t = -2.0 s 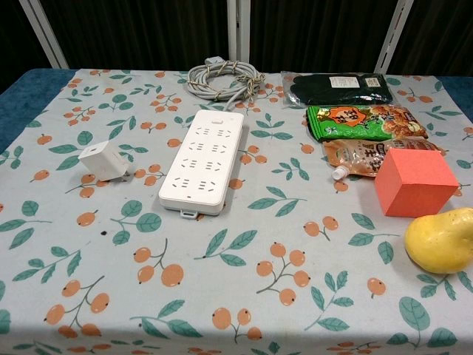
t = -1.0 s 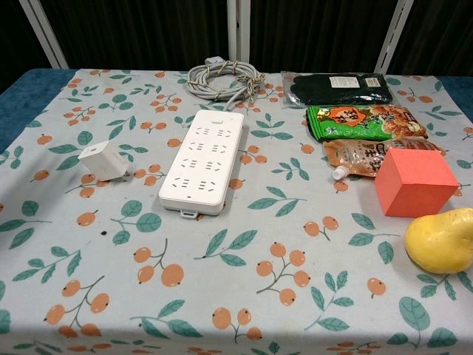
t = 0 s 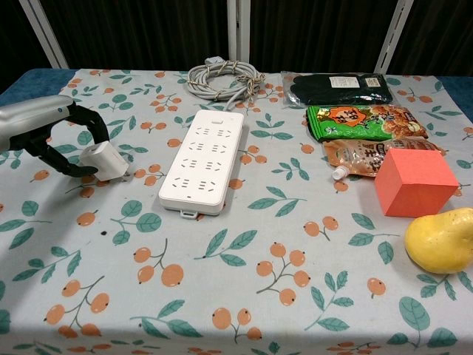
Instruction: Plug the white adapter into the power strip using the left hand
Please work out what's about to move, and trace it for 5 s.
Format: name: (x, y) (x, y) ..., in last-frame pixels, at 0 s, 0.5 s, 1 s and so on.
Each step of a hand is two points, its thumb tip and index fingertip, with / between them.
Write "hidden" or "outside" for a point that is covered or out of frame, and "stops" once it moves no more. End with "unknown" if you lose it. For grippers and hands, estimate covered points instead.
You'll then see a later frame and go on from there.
white adapter: (104, 161) (103, 160) (134, 113) (186, 98) (194, 106) (194, 111) (195, 113) (199, 114) (204, 112) (207, 112) (208, 113)
white power strip: (203, 162) (203, 162) (203, 162) (203, 162) (203, 162) (203, 162) (205, 162) (209, 161) (210, 159) stops
left robot hand: (96, 170)/(101, 145) (101, 166)/(101, 143) (132, 119)/(129, 94) (183, 104)/(188, 80) (192, 112)/(197, 89) (192, 117)/(196, 93) (192, 119)/(197, 95) (197, 121)/(202, 97) (201, 118)/(208, 95) (204, 121)/(216, 97) (205, 123)/(220, 101)

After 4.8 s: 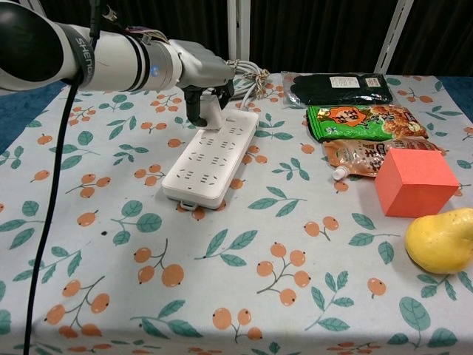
left robot hand: (205, 124)/(220, 99) (205, 121)/(222, 104) (207, 81)/(218, 71) (216, 35)/(211, 42) (223, 26)/(214, 43) (237, 39)/(228, 57) (249, 45)/(239, 62) (255, 49)/(245, 66) (248, 33)/(239, 49) (182, 23)/(161, 20) (103, 50)/(63, 18)

